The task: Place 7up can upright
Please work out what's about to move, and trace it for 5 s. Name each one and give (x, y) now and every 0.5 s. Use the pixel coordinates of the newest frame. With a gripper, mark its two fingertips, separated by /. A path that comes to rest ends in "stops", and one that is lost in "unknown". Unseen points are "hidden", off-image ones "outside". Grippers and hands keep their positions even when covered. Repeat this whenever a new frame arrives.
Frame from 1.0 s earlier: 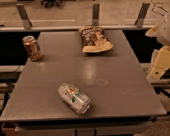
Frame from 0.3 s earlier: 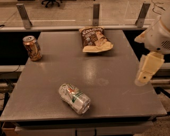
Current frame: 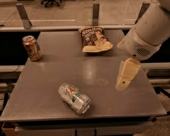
silver and green 7up can: (74, 99) (74, 99) (74, 99) (74, 99) (74, 99) (74, 99) (74, 99) (79, 92) (79, 83) (81, 67) (85, 58)
robot gripper with yellow fingers: (120, 88)/(118, 46) (97, 92)/(99, 50) (80, 93)/(84, 51) (72, 97)/(82, 57) (64, 101)/(79, 62) (59, 104)/(77, 69) (60, 103)/(79, 76) (67, 95)/(80, 82) (67, 84)/(80, 73) (67, 67)/(78, 57) (72, 57)/(78, 45)

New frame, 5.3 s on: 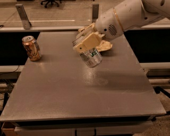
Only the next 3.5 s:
silver and green 7up can: (87, 52) (90, 56) (90, 59) (89, 64) (89, 68) (89, 71) (90, 73) (90, 73)
robot gripper with yellow fingers: (75, 50)/(79, 37) (81, 55)/(81, 40) (84, 62)/(81, 44) (84, 67)/(81, 49) (85, 71)/(81, 53) (86, 75)/(81, 57) (93, 84)/(83, 50) (103, 85)/(91, 44)

